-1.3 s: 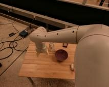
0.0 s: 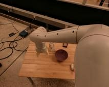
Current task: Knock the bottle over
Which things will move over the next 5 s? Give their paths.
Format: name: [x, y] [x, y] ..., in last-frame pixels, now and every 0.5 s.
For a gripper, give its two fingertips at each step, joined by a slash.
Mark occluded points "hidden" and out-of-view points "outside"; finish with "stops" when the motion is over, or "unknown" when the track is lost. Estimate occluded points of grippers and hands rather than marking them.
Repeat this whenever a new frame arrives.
small white plastic bottle: [52, 45] [52, 45] [52, 45] [52, 45] [52, 45] [52, 45] [52, 45] [52, 45] [52, 45] [53, 44] [58, 45]
robot's right gripper: [38, 57]/[49, 56] [38, 57]/[49, 56] [38, 57]/[49, 56] [38, 57]/[49, 56] [38, 57]/[49, 56] [39, 56]/[49, 54] [39, 53]/[49, 51] [40, 51]/[50, 49] [40, 48]/[49, 46] [43, 44]/[51, 43] [46, 42]/[55, 42]

